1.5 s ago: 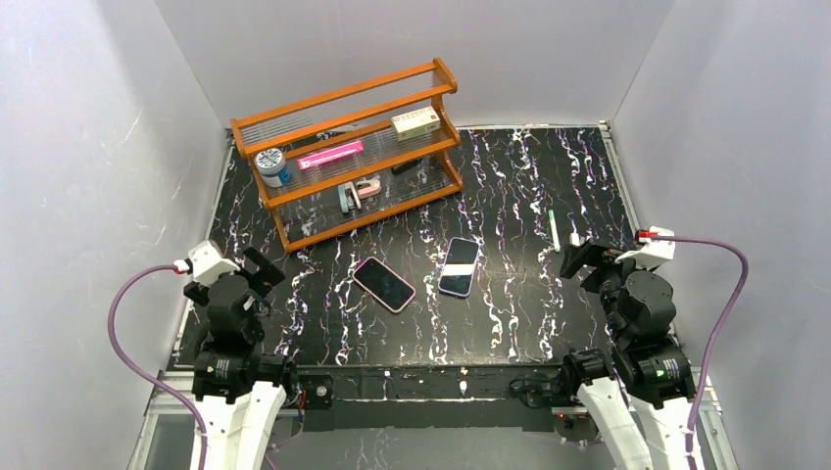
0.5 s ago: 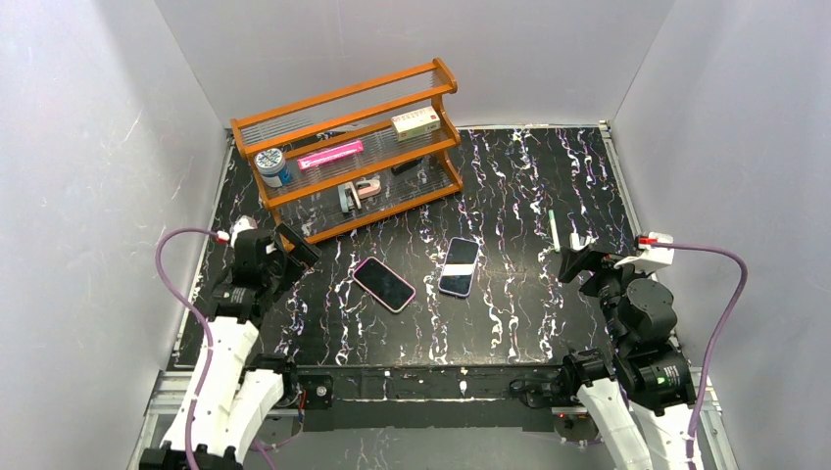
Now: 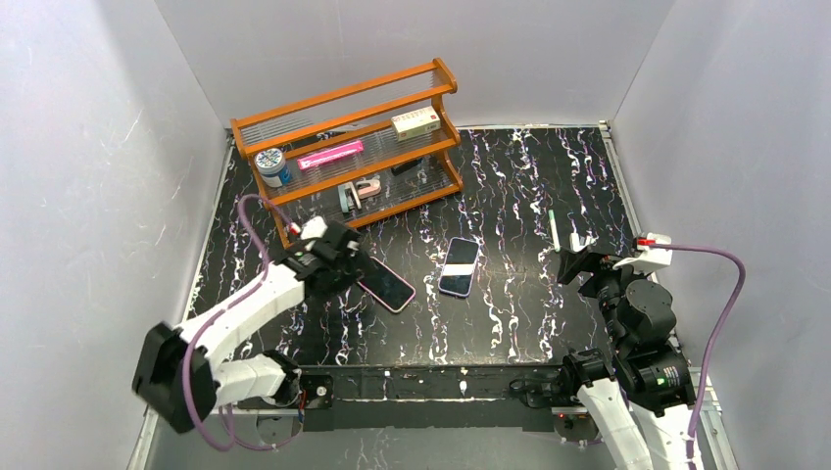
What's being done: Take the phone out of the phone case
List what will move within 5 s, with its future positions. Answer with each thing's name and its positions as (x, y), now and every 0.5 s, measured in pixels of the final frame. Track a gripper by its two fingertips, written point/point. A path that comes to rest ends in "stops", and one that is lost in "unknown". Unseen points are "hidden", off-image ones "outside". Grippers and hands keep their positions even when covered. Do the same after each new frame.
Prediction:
black phone: (384, 284) (384, 284) (384, 284) (385, 284) (385, 284) (387, 288) (395, 292) (399, 286) (403, 283) (407, 279) (409, 271)
pink phone case: (384, 284) (384, 284) (384, 284) (385, 284) (385, 284) (387, 288) (395, 292) (399, 286) (403, 283) (407, 279) (409, 271)
robot's left gripper: (335, 291)/(368, 269) (361, 297)/(391, 273) (365, 295)/(392, 269) (364, 296)/(389, 270) (368, 291)/(390, 271) (371, 291)/(393, 273) (380, 296)/(403, 278) (388, 290)/(410, 270) (397, 288)/(417, 267) (401, 285)/(420, 264) (394, 278)/(414, 257)
robot's right gripper: (563, 248)/(602, 256) (561, 249)/(600, 255) (557, 249)/(596, 255) (554, 250)/(592, 254) (551, 251)/(589, 254) (511, 256)/(544, 255) (473, 270)/(497, 272) (437, 275)/(457, 274) (427, 282)/(444, 282) (421, 296)/(425, 296) (418, 290)/(419, 290)

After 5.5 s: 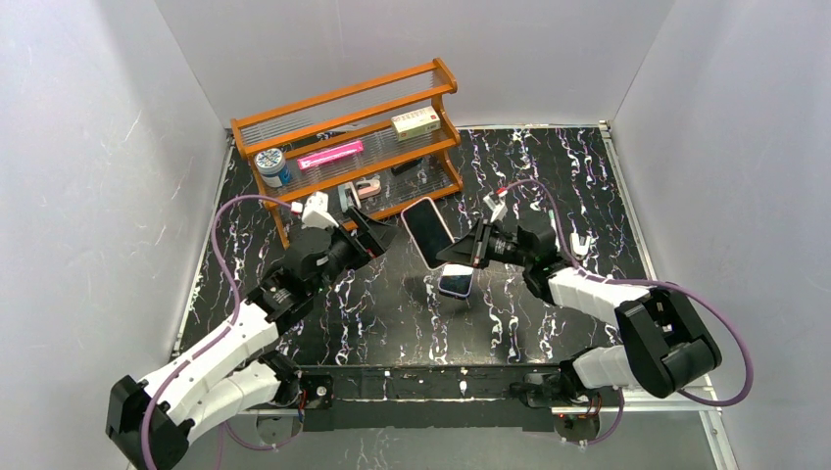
black phone: (428, 232) (428, 227) (426, 225) (422, 220) (418, 213) (417, 208) (415, 202) (415, 201) (407, 209) (406, 219) (408, 225)
pink phone case: (428, 232) (428, 227) (426, 225) (422, 220) (418, 213) (417, 208) (415, 202) (415, 201) (407, 209) (406, 219) (408, 225)
robot's left gripper: (373, 241)/(398, 227) (402, 227)/(418, 217) (419, 217)/(423, 212) (415, 208)/(416, 206) (403, 195)/(403, 193) (409, 198)/(409, 195) (408, 196)/(407, 193) (410, 193)/(410, 190) (398, 198)/(399, 196) (408, 206)/(409, 206) (413, 215)/(414, 216)
robot's right gripper: (436, 255)/(437, 255) (438, 249)/(439, 250) (437, 247)/(437, 247) (438, 238)/(438, 239) (433, 239)/(435, 239) (431, 233)/(431, 232) (428, 231)/(429, 230) (427, 236)/(428, 233) (432, 245)/(442, 221) (445, 261)/(458, 230) (437, 271)/(438, 244)

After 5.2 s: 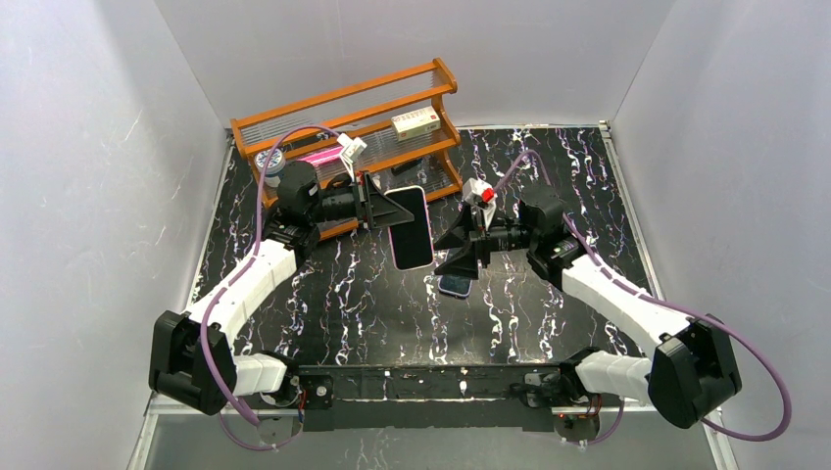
robot's right gripper: (433, 269)/(432, 246) (430, 264)/(428, 254) (427, 263)/(427, 263) (421, 248)/(421, 248) (427, 253)/(427, 241) (433, 271)/(431, 254) (430, 270)/(429, 256) stops

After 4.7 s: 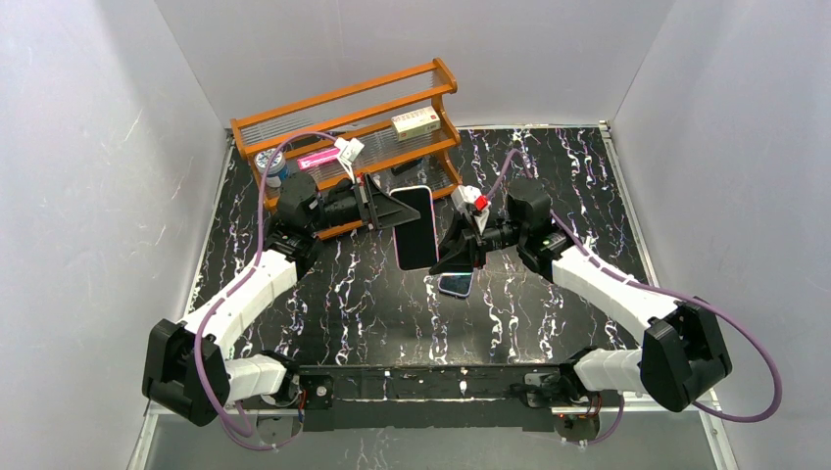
black phone: (413, 227) (413, 225) (415, 223) (417, 218) (416, 217) (415, 214) (415, 214) (415, 213) (415, 212) (423, 214) (429, 213)
pink phone case: (413, 227) (413, 225) (415, 223) (417, 217) (416, 217) (415, 214) (415, 214) (415, 213) (415, 212) (423, 214) (429, 213)
robot's left gripper: (421, 214)/(421, 215) (420, 211)/(421, 211) (422, 210)/(422, 210) (419, 200)/(420, 200) (416, 204)/(418, 203) (417, 199)/(418, 198) (417, 199)/(418, 197) (416, 200)/(417, 198) (416, 196)/(417, 195) (424, 198)/(425, 197) (430, 204)/(432, 202)
robot's right gripper: (427, 269)/(425, 262) (426, 263)/(424, 255) (424, 251)/(424, 244) (437, 249)/(445, 229) (443, 237)/(453, 228) (439, 238)/(445, 237) (438, 238)/(444, 238) (441, 238)/(447, 238) (439, 235)/(443, 236) (438, 236)/(440, 236) (436, 233)/(437, 233)

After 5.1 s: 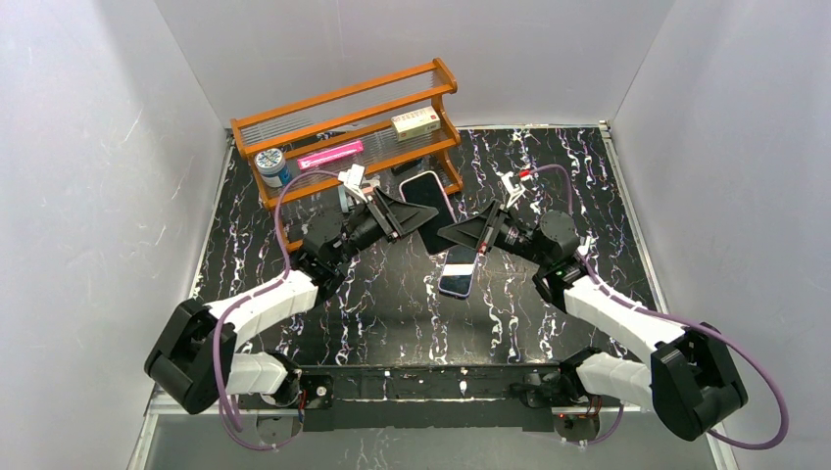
black phone: (430, 213) (439, 196) (440, 192) (442, 191) (447, 191) (453, 206) (467, 221) (499, 224) (502, 245) stops
pink phone case: (430, 213) (439, 196) (440, 192) (442, 191) (447, 191) (449, 179) (428, 166) (413, 237) (409, 262) (403, 267) (396, 272)
robot's left gripper: (432, 213)/(436, 208) (418, 222)/(425, 218) (422, 229)/(430, 226) (430, 227)/(438, 225) (445, 213)/(446, 213) (450, 206)/(451, 206) (429, 183)/(430, 183) (405, 256)/(407, 255) (401, 282)/(403, 281) (394, 284)/(397, 284) (375, 288)/(387, 285)
robot's right gripper: (439, 229)/(439, 229) (446, 215)/(446, 215) (447, 211)/(447, 211) (446, 209)/(446, 209) (450, 209)/(450, 209) (458, 223)/(458, 223) (469, 241)/(469, 242) (502, 237)/(502, 237) (503, 253)/(504, 254) (504, 258)/(513, 265) (507, 254)/(526, 266)

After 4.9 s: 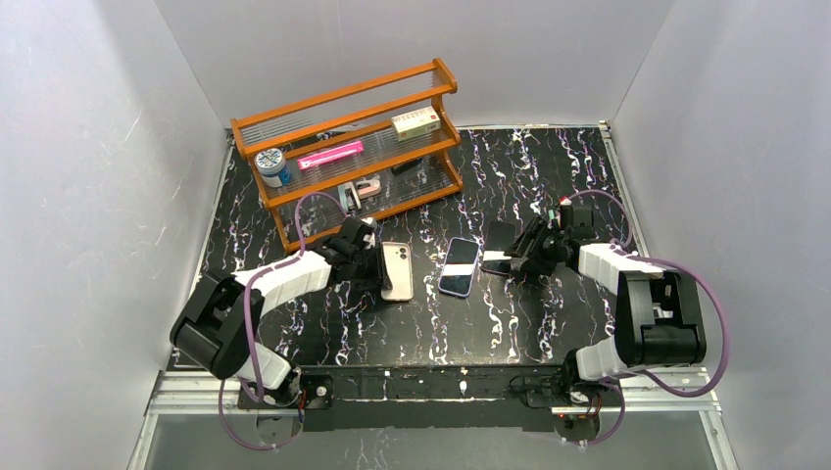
phone in lavender case: (458, 266) (458, 266) (458, 266) (458, 266) (458, 266) (458, 266) (457, 266) (456, 266) (452, 265) (440, 258) (434, 257)
robot's left gripper: (382, 287)/(390, 285) (356, 285)/(384, 282) (317, 254)/(357, 254) (306, 255)/(347, 258) (307, 252)/(347, 256) (307, 252)/(347, 256) (307, 251)/(347, 255) (324, 252)/(362, 257) (354, 251)/(389, 250) (383, 247)/(412, 236) (409, 246)/(431, 235)
robot's right gripper: (506, 253)/(522, 264) (479, 249)/(510, 259) (462, 249)/(495, 260) (446, 244)/(480, 252) (448, 255)/(481, 263) (445, 259)/(478, 268) (444, 260)/(475, 268) (447, 261)/(473, 266) (440, 261)/(467, 262) (425, 254)/(449, 249) (417, 256)/(437, 248)

